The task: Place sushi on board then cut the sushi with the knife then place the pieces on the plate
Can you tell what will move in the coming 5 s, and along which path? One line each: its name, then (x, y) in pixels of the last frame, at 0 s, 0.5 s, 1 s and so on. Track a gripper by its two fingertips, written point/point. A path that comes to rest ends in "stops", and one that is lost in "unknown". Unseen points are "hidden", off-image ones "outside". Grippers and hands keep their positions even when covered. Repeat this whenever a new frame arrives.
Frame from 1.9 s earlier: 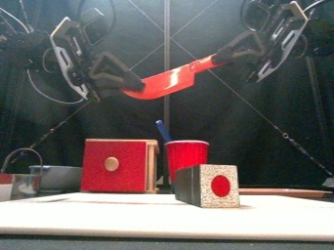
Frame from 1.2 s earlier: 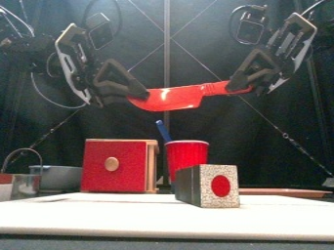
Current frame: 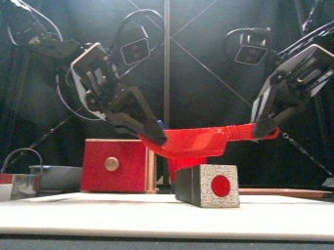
red plastic knife: (204, 141) (198, 148) (198, 149) (197, 152) (196, 162) (196, 171) (194, 175) (189, 155) (192, 142) (202, 148) (205, 149)
robot's left gripper: (152, 124)/(151, 121) (145, 127)/(144, 123) (145, 130)/(143, 126) (145, 131)/(144, 127) (145, 132)/(143, 128) (143, 143)/(142, 140) (143, 159)/(141, 157) (140, 156)/(138, 154) (146, 120)/(144, 117) (152, 127)/(150, 124) (153, 127)/(151, 123)
robot's right gripper: (256, 123)/(254, 125) (251, 132)/(249, 133) (250, 132)/(248, 133) (250, 133)/(248, 134) (250, 136)/(248, 137) (250, 145)/(248, 146) (248, 157)/(246, 158) (235, 152)/(233, 153) (236, 116)/(234, 117) (253, 119)/(251, 120) (257, 129)/(255, 131)

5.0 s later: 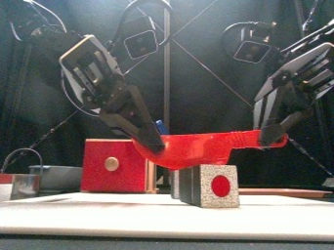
red plastic knife: (205, 149) (207, 152) (204, 152) (201, 151) (199, 145) (207, 133) (209, 144) (211, 152) (217, 176) (223, 164) (227, 141)
robot's left gripper: (153, 127)/(151, 123) (155, 123)/(153, 119) (153, 134)/(151, 131) (146, 151)/(144, 149) (154, 120)/(151, 116) (155, 103)/(152, 98) (157, 114)/(154, 110) (157, 123)/(154, 119) (160, 145)/(158, 141) (164, 122)/(162, 117) (177, 95)/(171, 72)
robot's right gripper: (257, 129)/(255, 131) (259, 138)/(257, 139) (260, 144)/(258, 144) (253, 160)/(251, 160) (249, 138)/(247, 138) (258, 119)/(256, 120) (264, 128)/(261, 129) (266, 136)/(264, 137) (277, 157)/(274, 158) (275, 148)/(272, 149) (269, 111)/(267, 113)

